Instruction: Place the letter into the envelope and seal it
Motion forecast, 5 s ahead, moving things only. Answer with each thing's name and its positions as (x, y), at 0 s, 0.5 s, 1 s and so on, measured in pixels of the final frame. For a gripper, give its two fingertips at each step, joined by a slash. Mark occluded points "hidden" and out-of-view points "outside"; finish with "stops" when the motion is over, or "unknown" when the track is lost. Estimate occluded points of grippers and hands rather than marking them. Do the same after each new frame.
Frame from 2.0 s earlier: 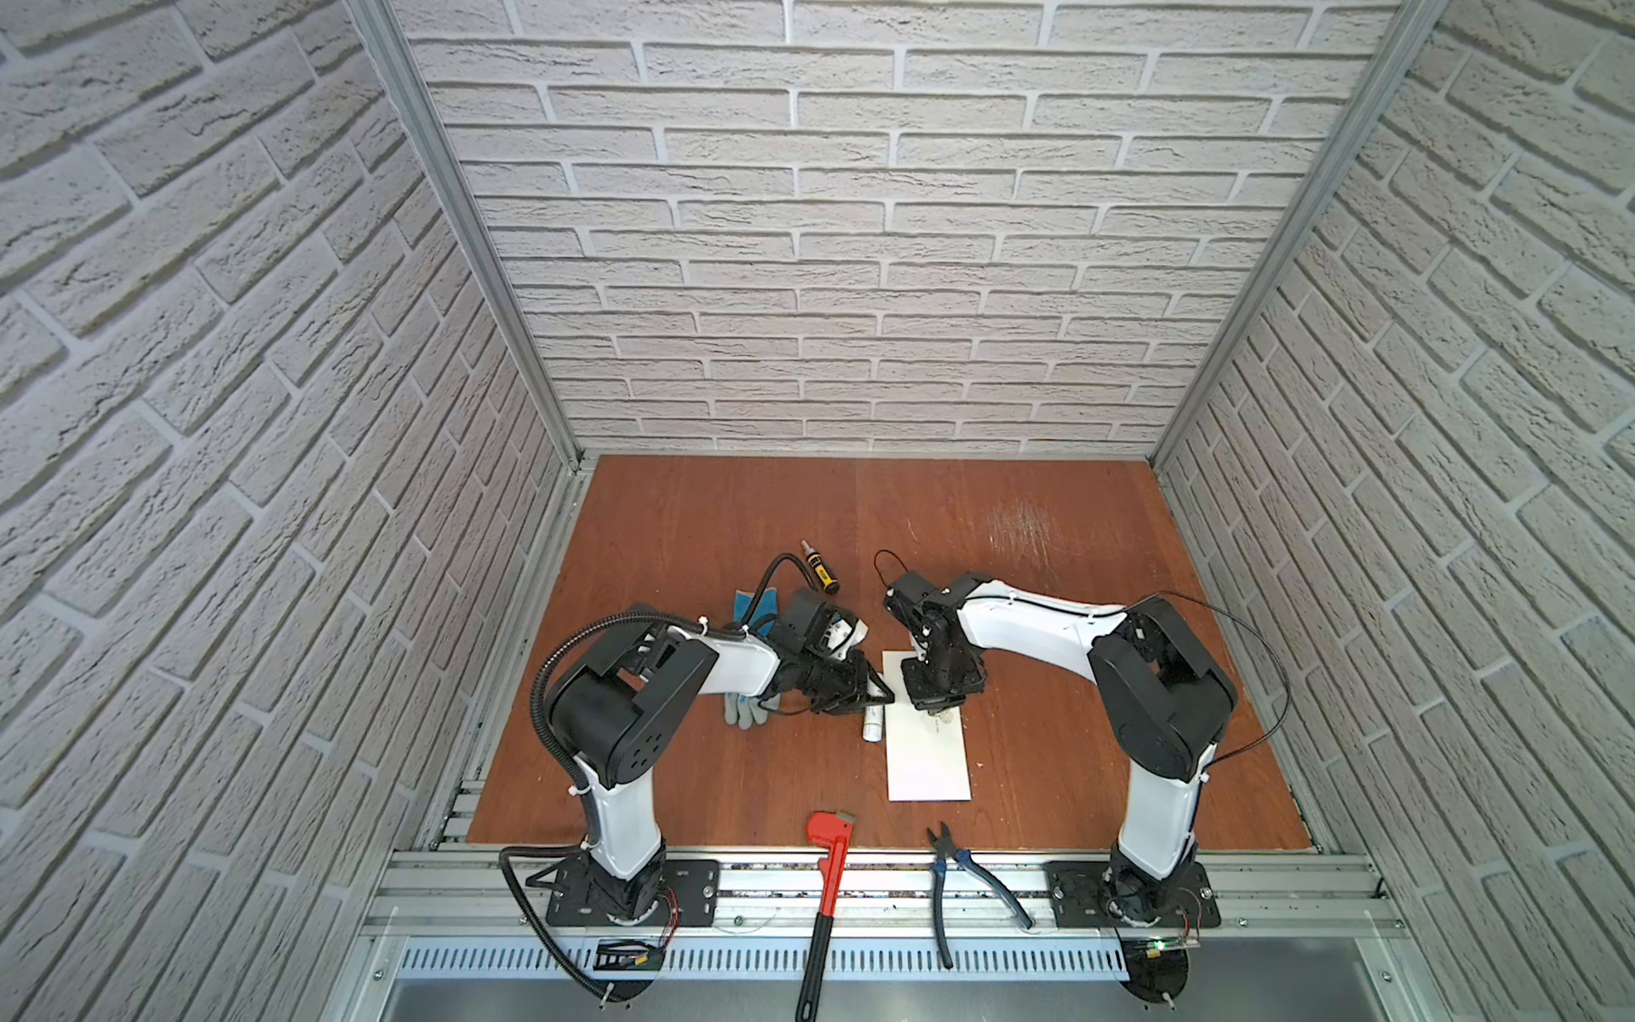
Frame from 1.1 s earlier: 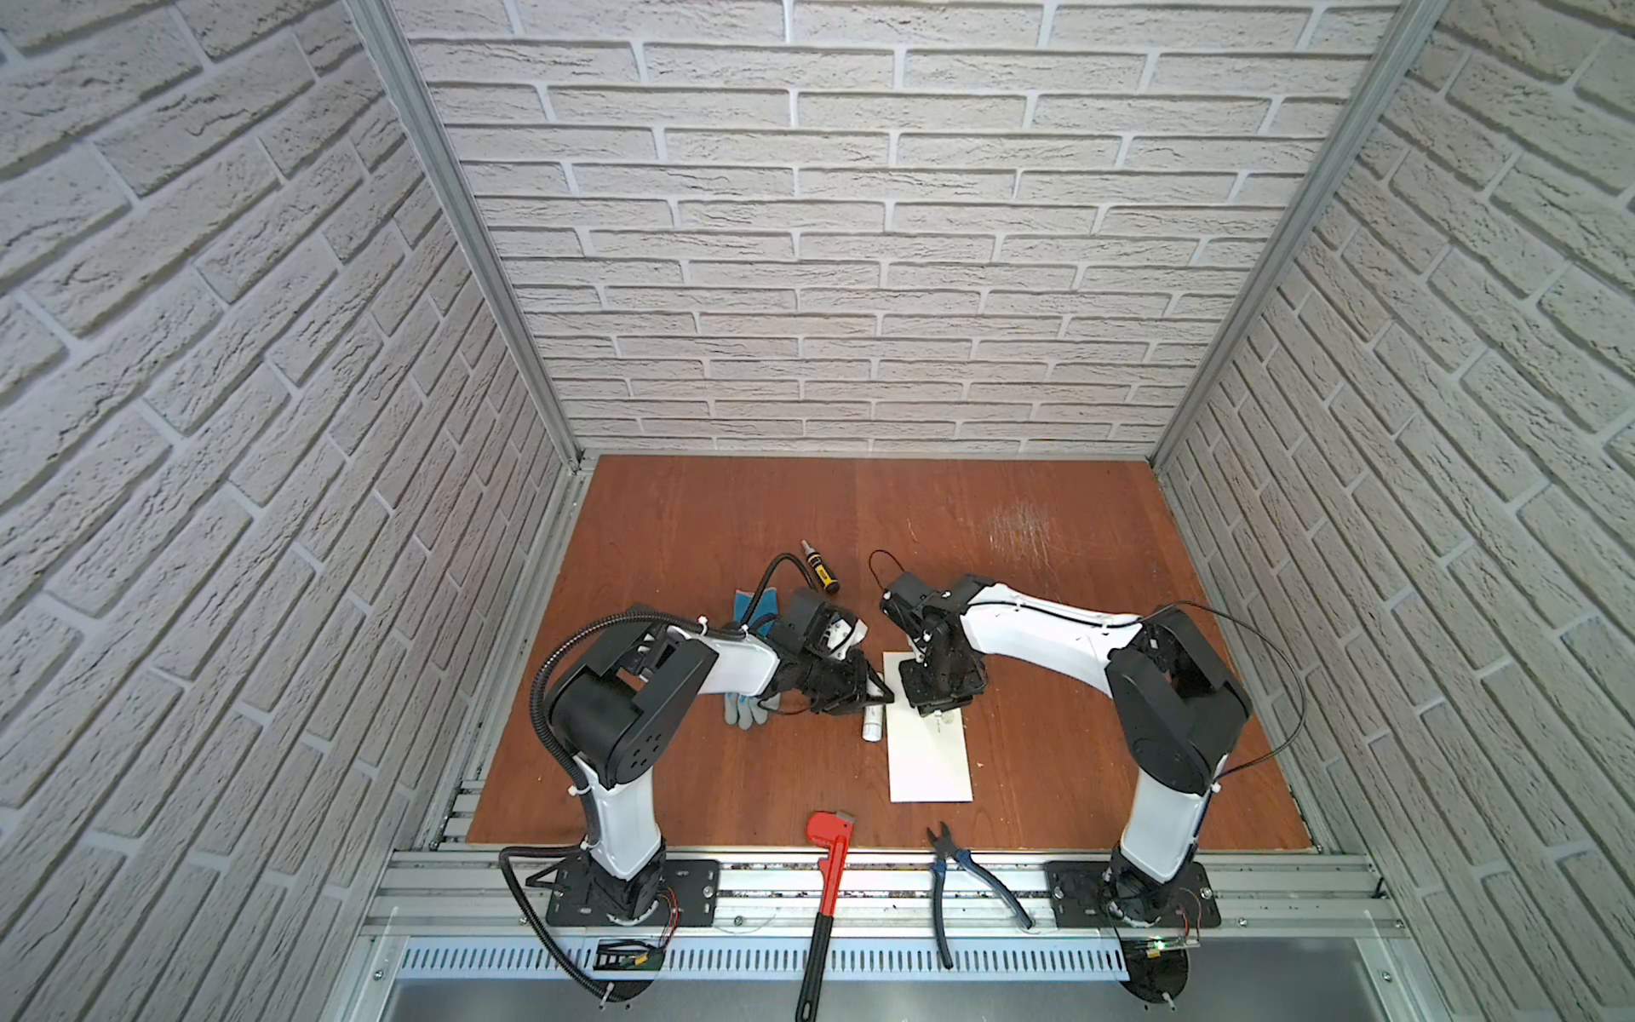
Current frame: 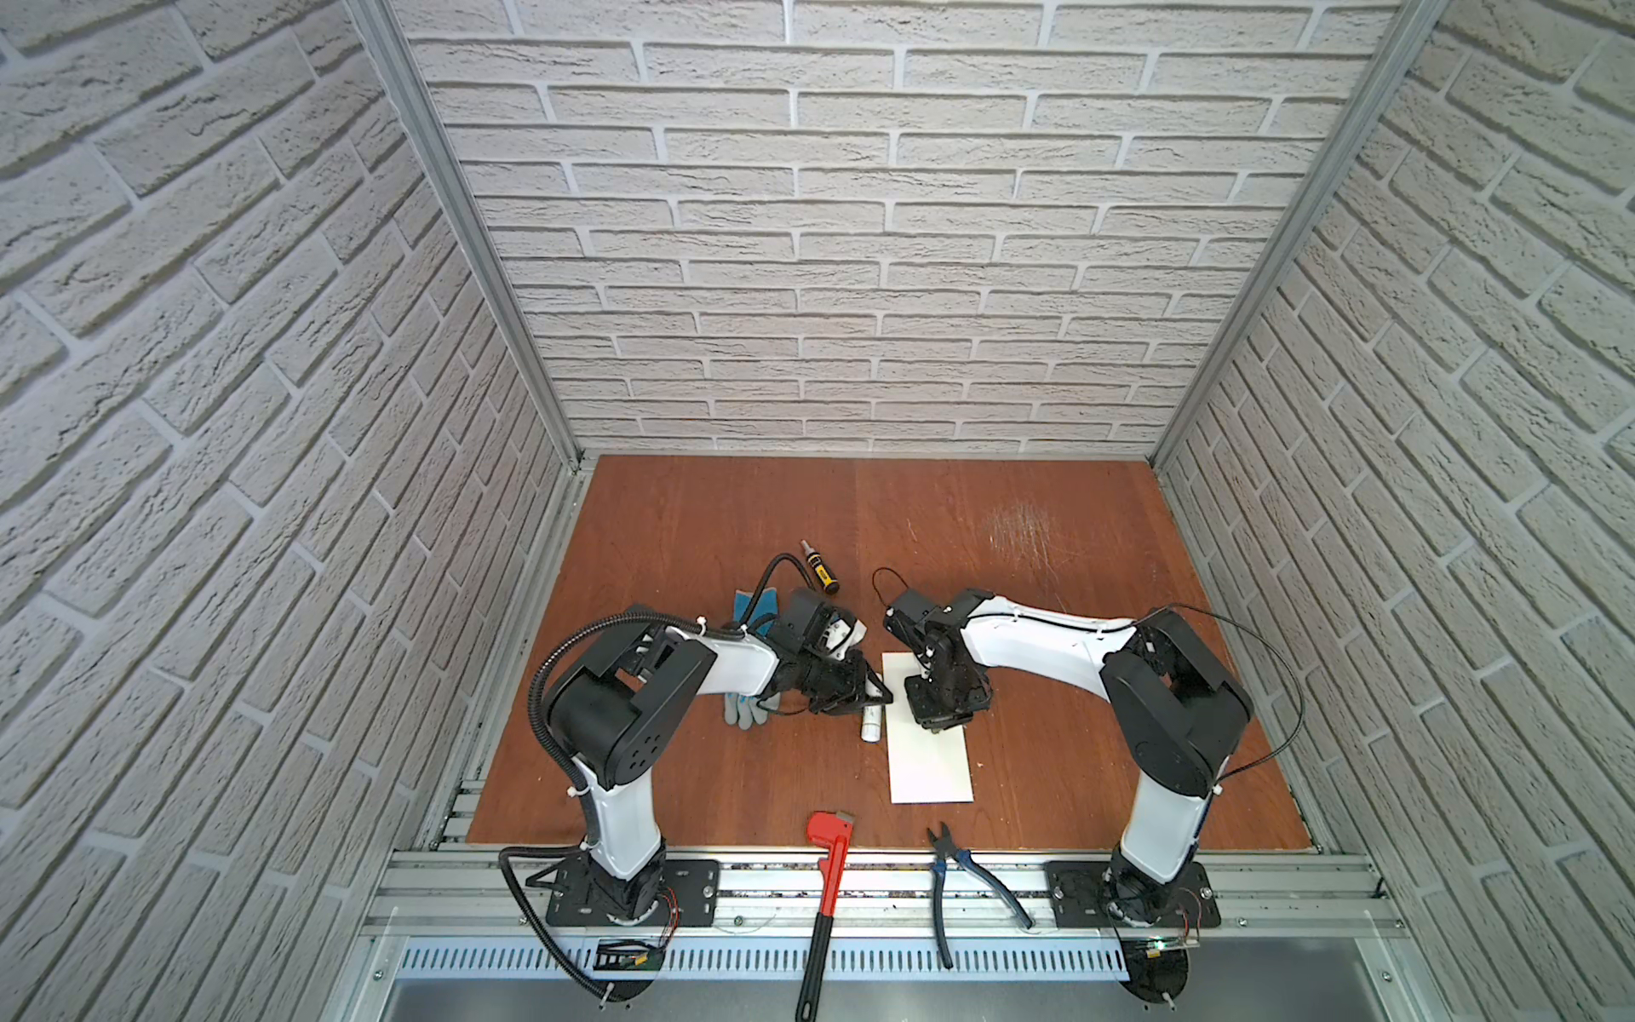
white glue stick: (871, 710) (869, 710) (871, 693) (880, 634) (886, 584) (892, 545) (904, 549) (907, 554) stops
left gripper: (892, 698)/(884, 703) (889, 700)/(882, 705) (891, 680)/(884, 685) (901, 622)/(893, 629) (908, 568)/(899, 577) (915, 527)/(904, 540) (927, 531)/(917, 544) (930, 539)/(920, 549) stops
right gripper: (922, 726)/(935, 731) (920, 726)/(933, 733) (928, 681)/(937, 687) (1005, 677)/(997, 633) (974, 651)/(988, 621) (931, 632)/(963, 611) (912, 626)/(950, 603) (902, 634)/(938, 606) (904, 611)/(935, 585) (902, 599)/(926, 585) (905, 590)/(925, 580)

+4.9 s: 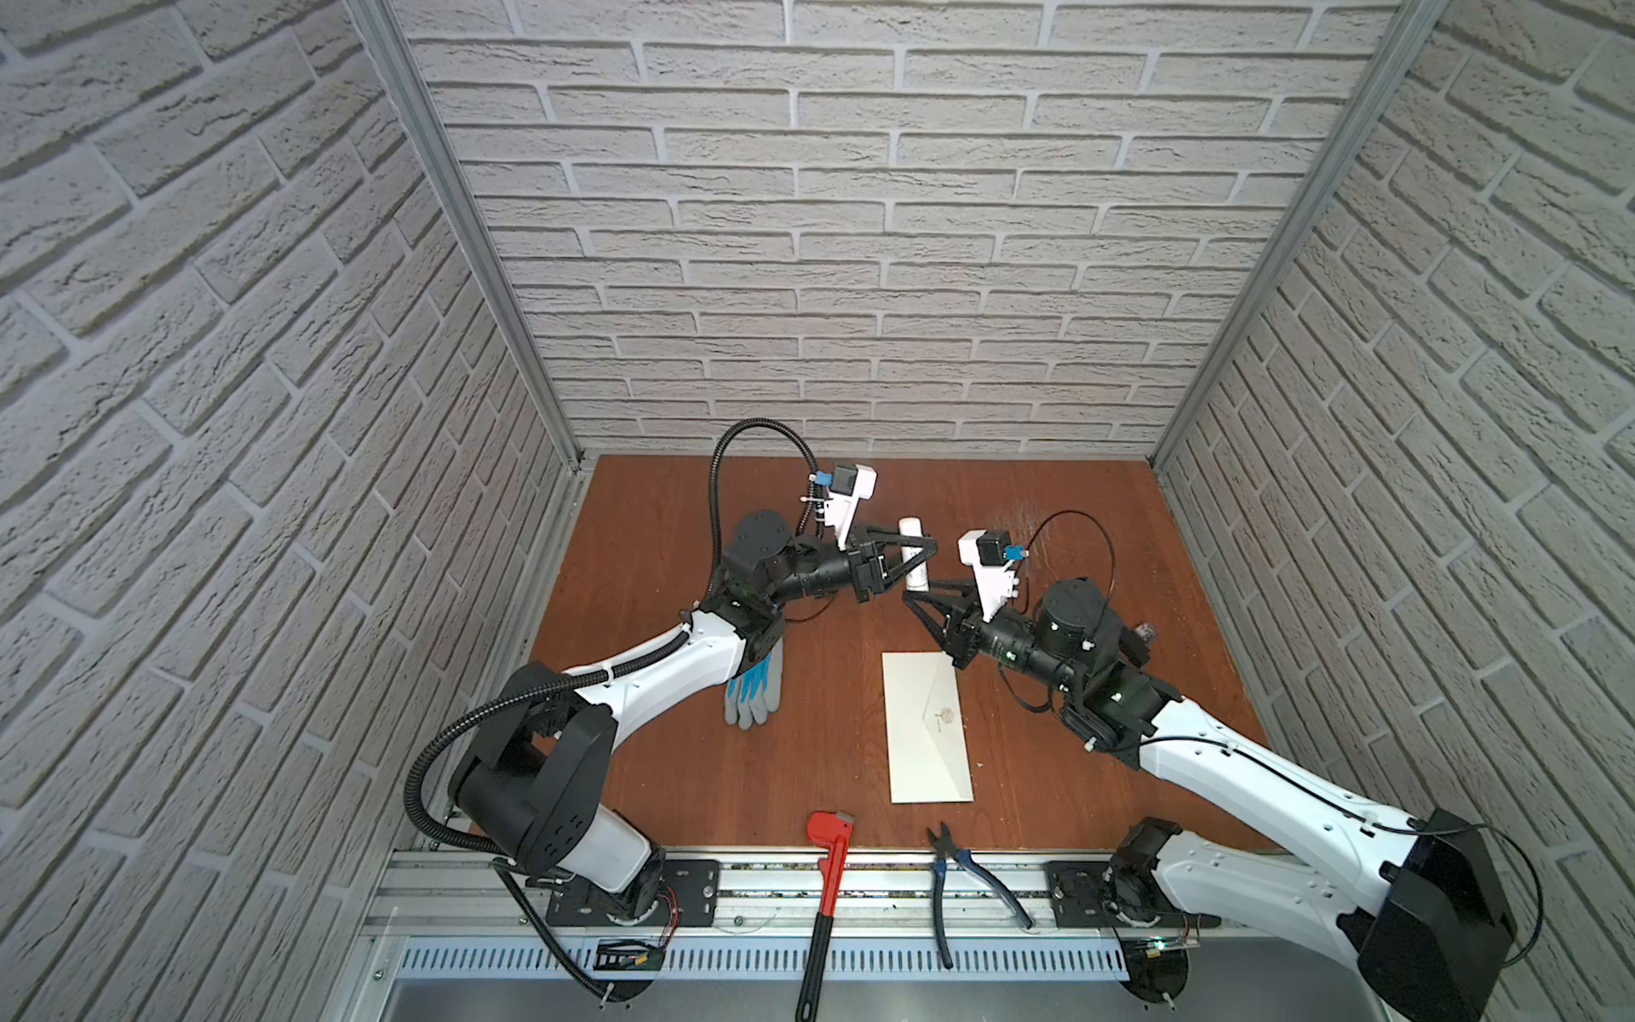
white glue stick: (915, 557) (920, 551) (920, 546) (900, 544) (889, 544) (888, 552) (893, 559) (894, 574) (894, 590) (892, 602) (886, 611)
left gripper: (938, 542)/(927, 552) (943, 537)/(932, 549) (943, 533)/(930, 546) (920, 529)/(910, 542) (911, 529)/(901, 542) (912, 535)/(901, 548) (914, 543)/(904, 553) (915, 559)/(906, 569) (916, 575)/(907, 585) (913, 586)/(905, 597) (907, 595)/(899, 606)
right gripper: (904, 593)/(925, 583) (909, 581)/(928, 571) (908, 578)/(927, 565) (896, 602)/(924, 577) (920, 599)/(957, 573) (929, 604)/(965, 585) (938, 603)/(966, 592) (946, 616)/(963, 612) (952, 637)/(962, 637) (950, 666)/(959, 668) (945, 700)/(953, 708)

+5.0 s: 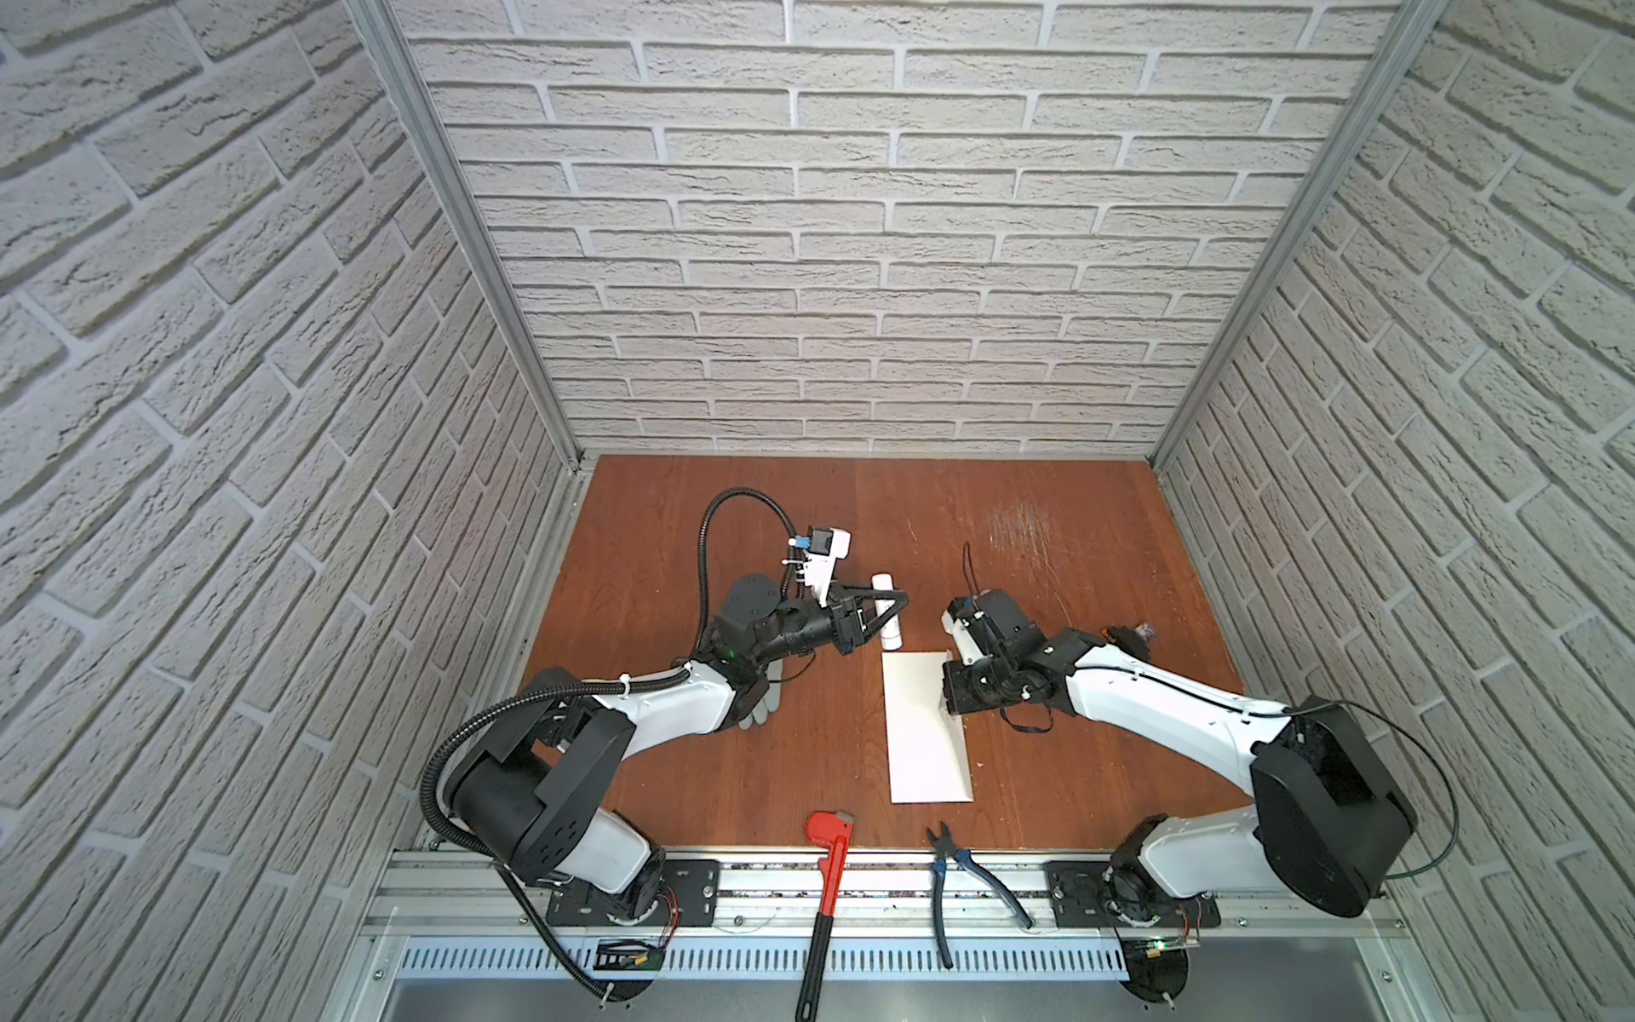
white glue stick: (886, 611) (881, 616) (873, 625) (867, 644) (873, 684) (887, 695) stops
left gripper: (907, 595)/(899, 606) (899, 598)/(892, 608) (892, 608)/(883, 617) (888, 629)/(878, 636) (896, 670)/(885, 677) (907, 685)/(897, 692) stops
right gripper: (945, 700)/(953, 708) (925, 715)/(935, 721) (917, 715)/(929, 721) (912, 717)/(925, 721) (912, 721)/(925, 723) (913, 721)/(925, 723) (915, 721)/(928, 723) (924, 715)/(936, 719) (932, 711)/(942, 716) (924, 718)/(935, 723) (915, 725)/(928, 730)

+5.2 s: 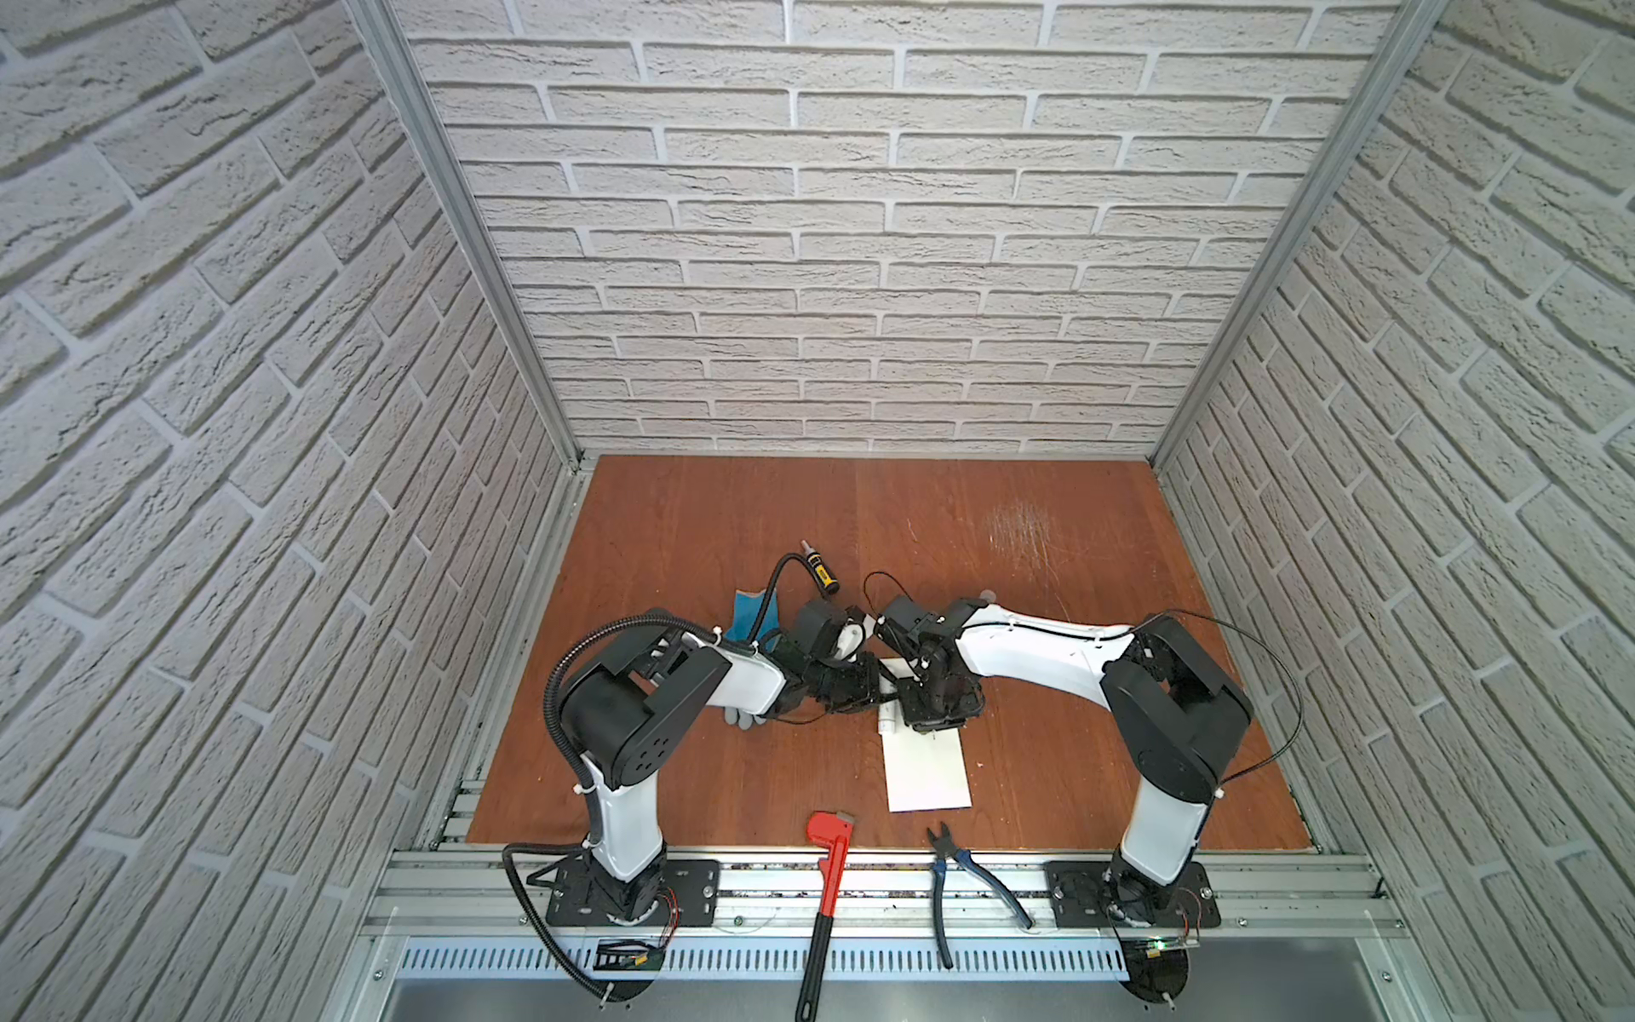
right gripper: (912, 728)/(925, 733) (904, 731)/(920, 733) (917, 708)/(930, 710) (915, 708)/(928, 711) (909, 713)/(924, 718) (905, 717)/(921, 722) (906, 717)/(921, 722) (910, 715)/(924, 720) (913, 714)/(926, 719) (923, 706)/(935, 711) (935, 693)/(945, 697)

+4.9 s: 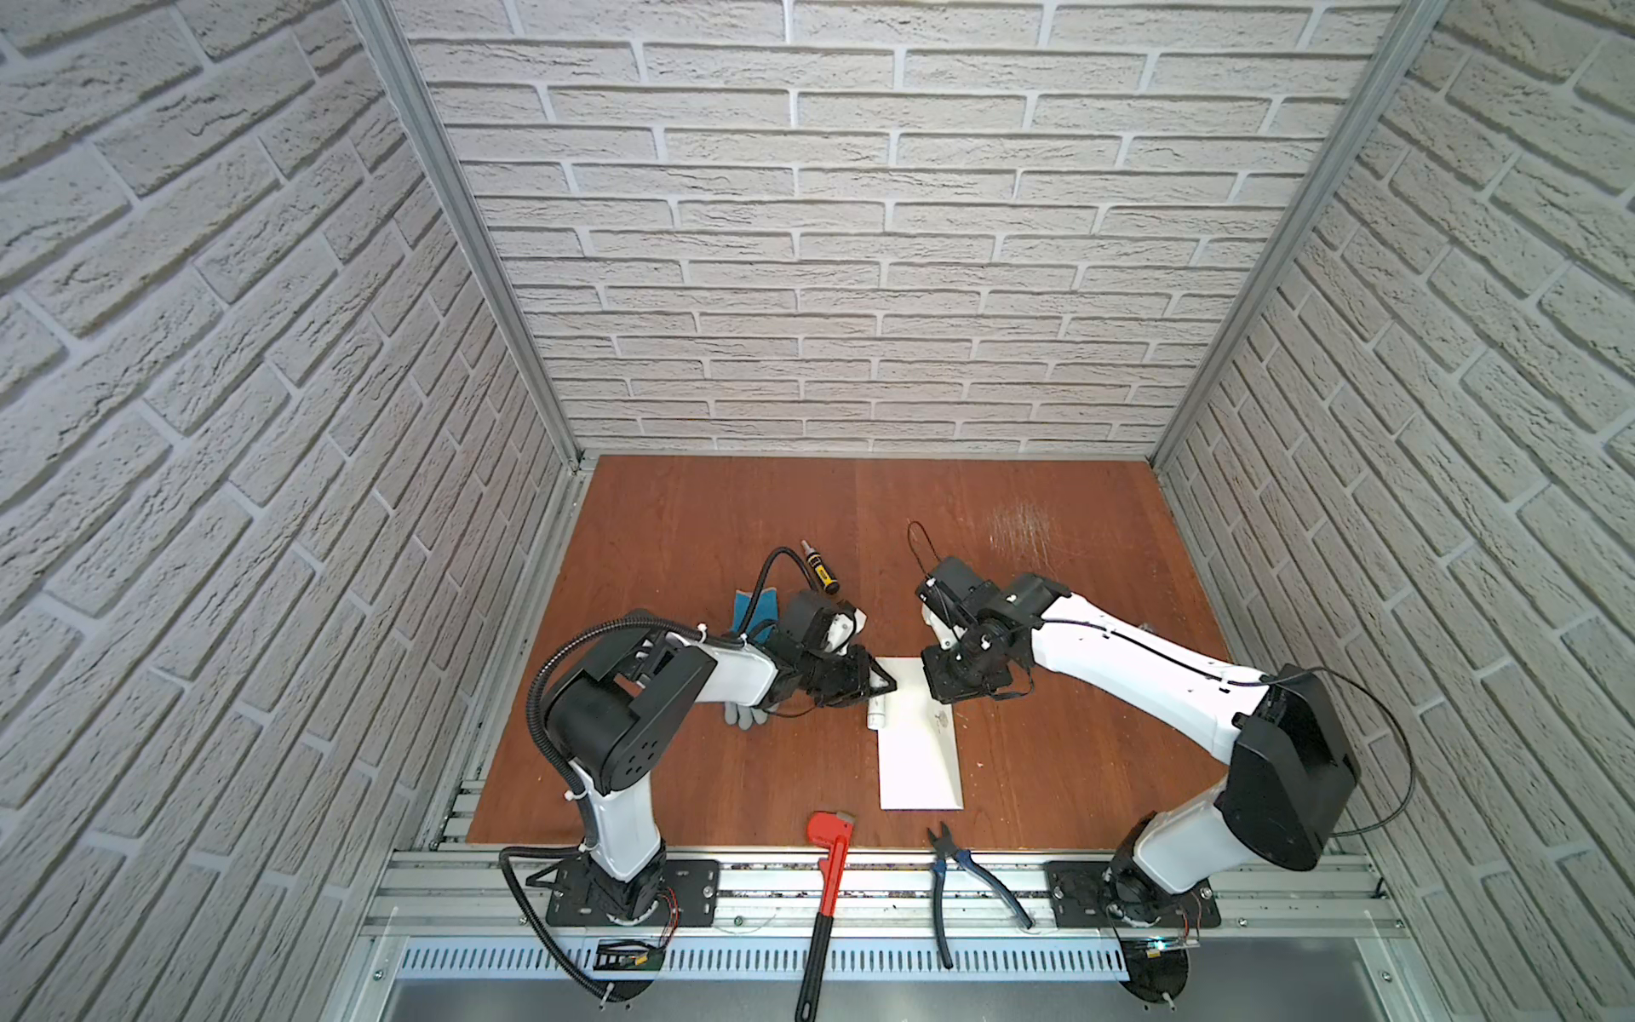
white glue stick: (876, 698) (885, 643) (896, 597) (907, 591) (917, 585) (915, 575) (915, 546) (890, 526) (873, 523) (883, 541) (894, 560)
left gripper: (897, 685)/(889, 692) (906, 628)/(898, 638) (917, 579)/(906, 589) (927, 574)/(917, 585) (938, 570)/(927, 580) (938, 557)/(927, 567) (938, 528)/(924, 542) (913, 507)/(901, 522) (896, 504)/(886, 519) (906, 525)/(896, 539) (917, 547)/(907, 560)
right gripper: (935, 698)/(945, 703) (933, 676)/(943, 675) (921, 658)/(937, 650) (914, 641)/(932, 632) (907, 623)/(927, 613) (904, 611)/(925, 600) (904, 582)/(923, 564) (904, 587)/(932, 563) (901, 601)/(935, 572) (891, 602)/(922, 572) (881, 603)/(910, 572)

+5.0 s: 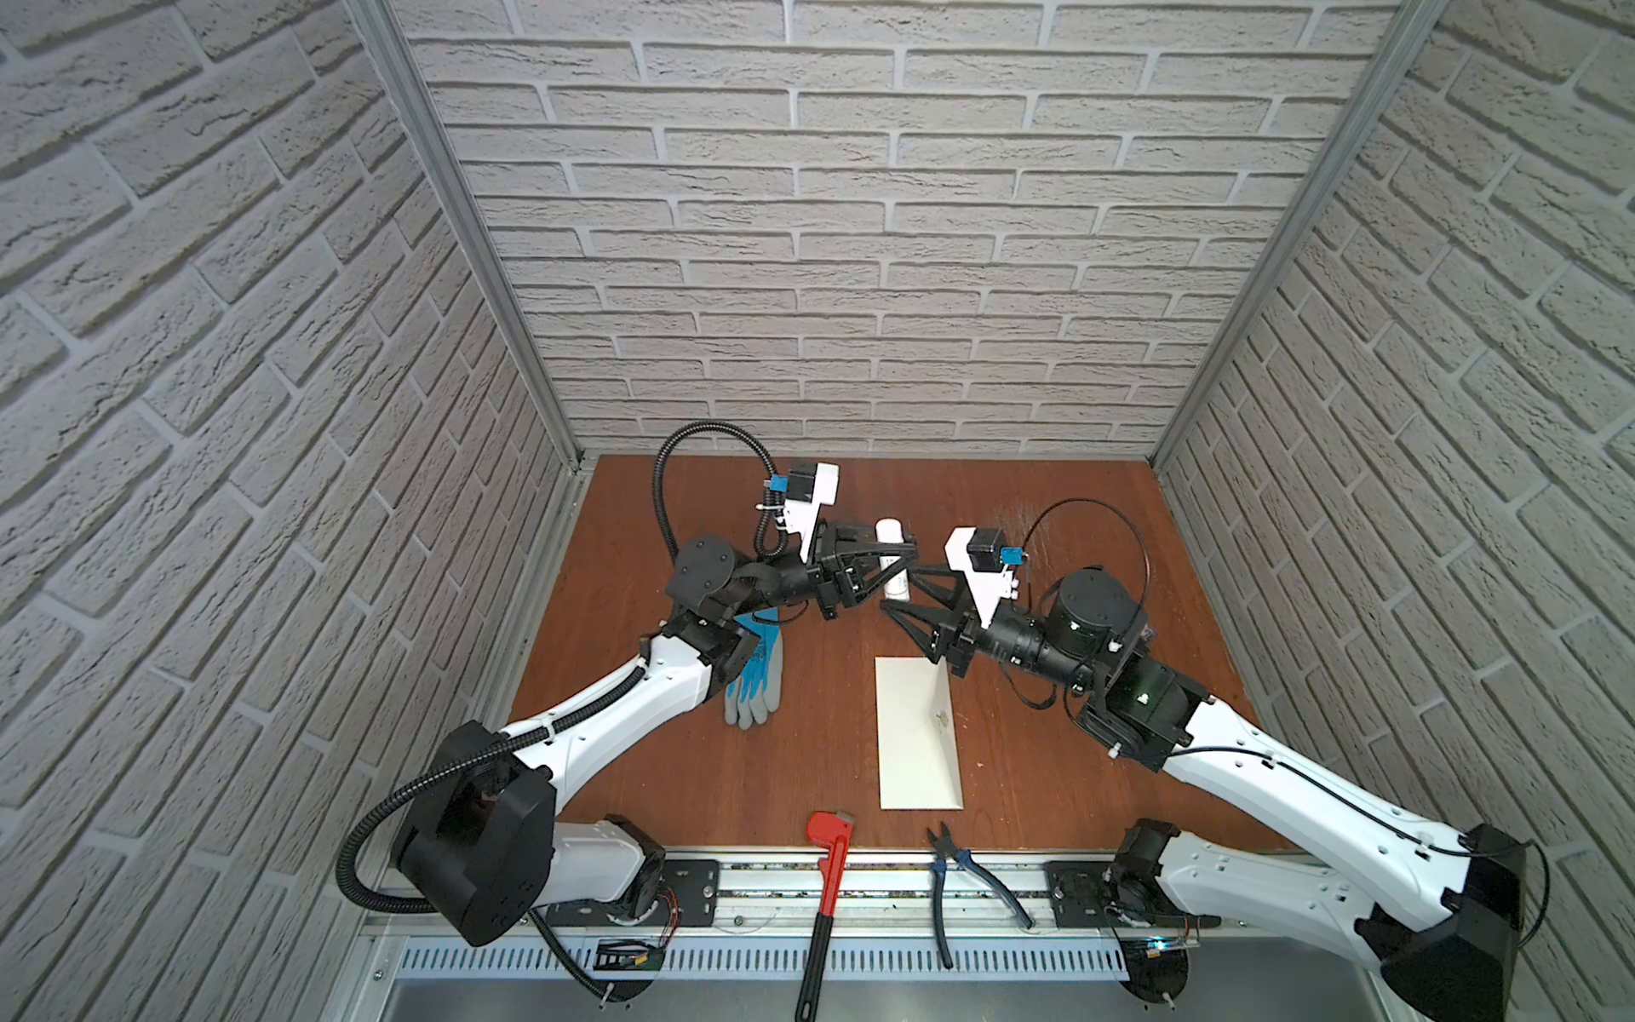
white glue stick: (894, 560) (894, 558) (896, 549) (893, 531) (887, 514) (856, 521) (876, 537) (889, 547) (893, 539) (887, 532) (875, 526)
left gripper: (917, 547)/(907, 560) (917, 545)/(907, 558) (921, 534)/(911, 547) (918, 514)/(907, 528) (910, 494)/(900, 509) (881, 501)/(871, 516) (899, 516)/(889, 531) (915, 529)/(904, 542) (918, 522)/(906, 536) (912, 513)/(900, 529) (899, 505)/(888, 521)
right gripper: (881, 603)/(910, 572) (883, 596)/(907, 577) (884, 585)/(909, 571) (880, 583)/(905, 559) (878, 583)/(902, 547) (907, 585)/(943, 554) (871, 608)/(899, 572) (866, 588)/(899, 567) (875, 577)/(903, 558) stops

